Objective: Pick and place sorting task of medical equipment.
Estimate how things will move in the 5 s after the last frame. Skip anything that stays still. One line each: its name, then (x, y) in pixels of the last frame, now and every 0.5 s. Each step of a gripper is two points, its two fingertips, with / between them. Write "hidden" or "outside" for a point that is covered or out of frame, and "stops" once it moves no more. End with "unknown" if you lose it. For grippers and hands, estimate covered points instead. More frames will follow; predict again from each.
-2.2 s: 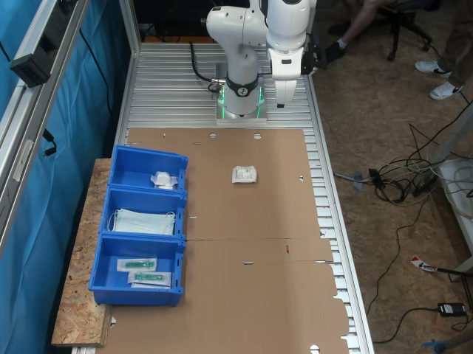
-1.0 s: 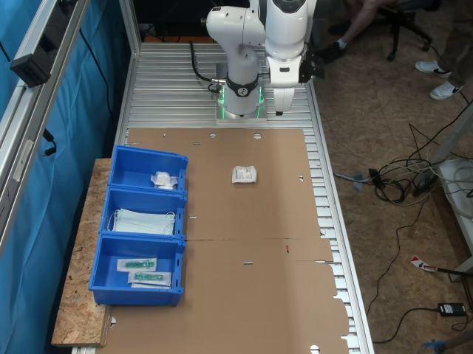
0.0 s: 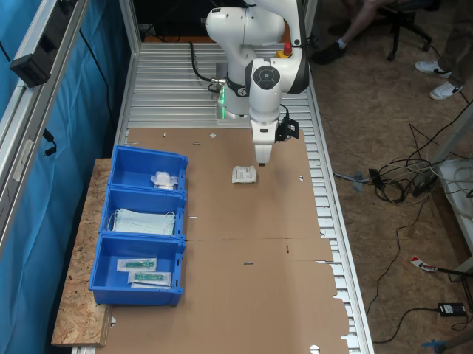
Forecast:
robot gripper: (262, 164)/(262, 144) (257, 176)/(257, 156) (245, 181)/(248, 162) (238, 184)/(244, 164) (236, 184)/(242, 164) (236, 184)/(242, 164) (236, 183)/(242, 164) (236, 183)/(242, 164) stops

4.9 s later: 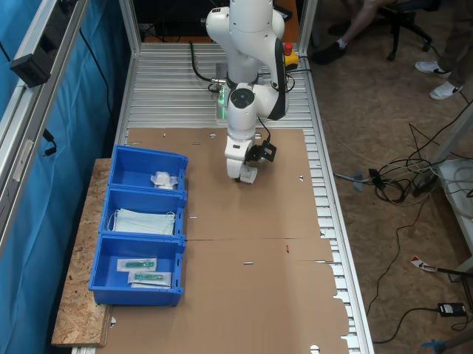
white wrapped bandage packet: (245, 174) (246, 171) (248, 170) (250, 164) (251, 148) (228, 137) (197, 135) (180, 146) (173, 158) (167, 167) (162, 167)
robot gripper: (238, 181)/(244, 163) (240, 177)/(242, 167) (241, 173)/(242, 168) (243, 167)/(244, 162) (244, 152)/(245, 146) (220, 140)/(222, 135) (189, 137)/(192, 132) (172, 147)/(176, 142) (165, 158)/(169, 153) (159, 167)/(163, 163) (153, 167)/(157, 163)

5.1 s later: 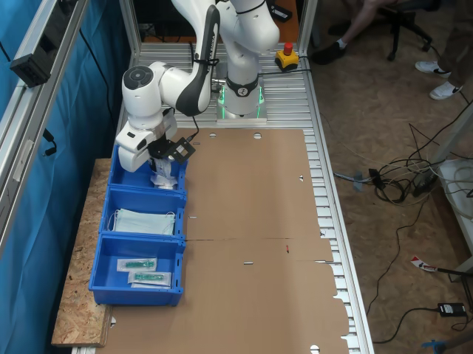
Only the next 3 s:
white wrapped bandage packet: (160, 167) (160, 167) (160, 167) (163, 171) (170, 180) stops
robot gripper: (152, 167)/(156, 162) (151, 167)/(155, 162) (151, 167)/(155, 162) (150, 168)/(157, 162) (147, 174)/(162, 158) (159, 167)/(175, 147) (204, 149)/(213, 127)

